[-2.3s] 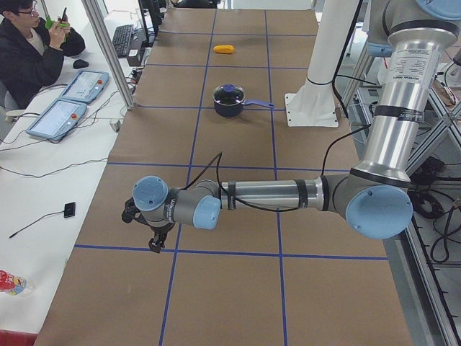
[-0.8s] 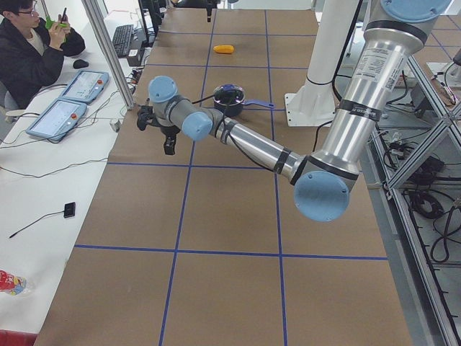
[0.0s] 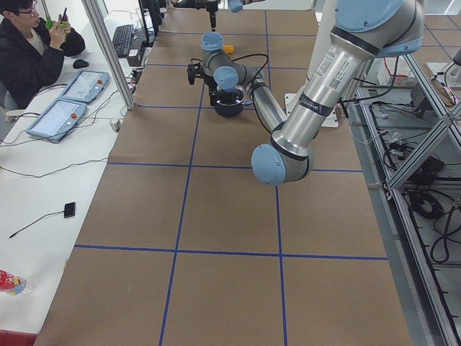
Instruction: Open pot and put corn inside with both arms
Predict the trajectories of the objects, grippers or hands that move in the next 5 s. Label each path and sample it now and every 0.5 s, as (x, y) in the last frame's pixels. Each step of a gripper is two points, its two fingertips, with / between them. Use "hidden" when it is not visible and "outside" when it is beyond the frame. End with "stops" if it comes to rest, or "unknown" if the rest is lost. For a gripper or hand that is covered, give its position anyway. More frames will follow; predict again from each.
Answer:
robot's left gripper: (212, 106)/(212, 91) (229, 90)/(227, 76) (236, 87)/(234, 74) (236, 87)/(234, 74) (235, 89)/(233, 77) (232, 90)/(231, 79) (230, 94)/(228, 82) (229, 95)/(227, 84) stops
robot's right gripper: (214, 33)/(213, 28) (215, 36)/(214, 30) (216, 41)/(216, 35) (217, 46)/(216, 40) stops

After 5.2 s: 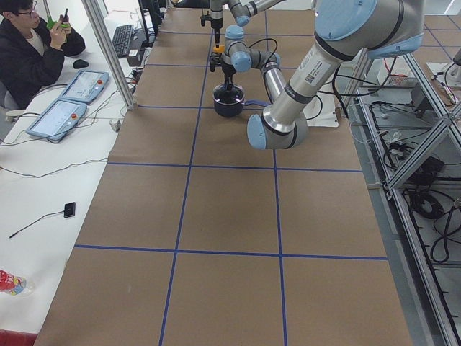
glass lid with blue knob: (228, 93) (226, 91) (220, 94) (209, 106) (203, 128) (197, 154) (192, 179) (205, 196) (210, 201) (215, 205) (216, 205)
yellow corn cob: (224, 49) hidden hidden (224, 49) (222, 47) (220, 44) (218, 42) (216, 43) (215, 46) (215, 48) (214, 50)
robot's left gripper: (227, 94)/(226, 86) (225, 89)/(224, 81) (217, 93)/(217, 85) (205, 107)/(207, 98) (197, 121)/(199, 113) (191, 146)/(195, 137) (187, 178)/(192, 168) (201, 197)/(205, 186) (209, 203)/(214, 192) stops
robot's right gripper: (218, 48)/(217, 41) (218, 49)/(218, 42) (219, 52)/(219, 45) (220, 53)/(219, 47) (220, 52)/(220, 49) (219, 50)/(219, 47) (213, 44)/(213, 42) (210, 46)/(211, 43) (210, 49)/(211, 47) (209, 51)/(210, 48) (207, 54)/(209, 52)

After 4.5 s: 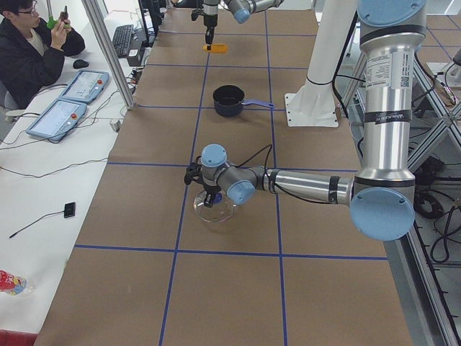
yellow corn cob: (215, 48) (214, 50) (213, 52) (217, 59) (220, 67) (224, 75) (227, 83) (229, 91) (229, 97) (228, 102) (228, 102)
robot's left gripper: (210, 205)/(215, 193) (210, 204)/(215, 193) (212, 206)/(217, 194) (212, 207)/(217, 194) (211, 202)/(219, 185) (208, 192)/(215, 173) (206, 185)/(212, 166) (205, 184)/(212, 164) (205, 183)/(212, 164) (204, 184)/(210, 164) (190, 186)/(199, 167)
robot's right gripper: (209, 50)/(210, 48) (207, 54)/(209, 52) (206, 54)/(208, 52) (206, 55)/(207, 52) (208, 61)/(210, 58) (217, 76)/(219, 74) (221, 88)/(223, 85) (222, 91)/(224, 88) (220, 91)/(223, 86) (214, 85)/(217, 77) (198, 52)/(200, 45)

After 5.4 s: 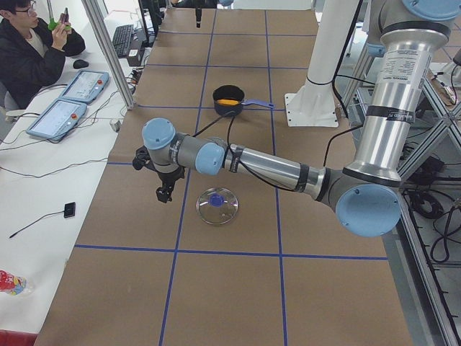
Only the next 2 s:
robot's left gripper: (170, 198)/(182, 177) (156, 222)/(170, 200) (153, 235)/(166, 211) stops
robot's right gripper: (198, 29)/(198, 24) (202, 13)/(201, 7) (207, 11)/(206, 5) stops

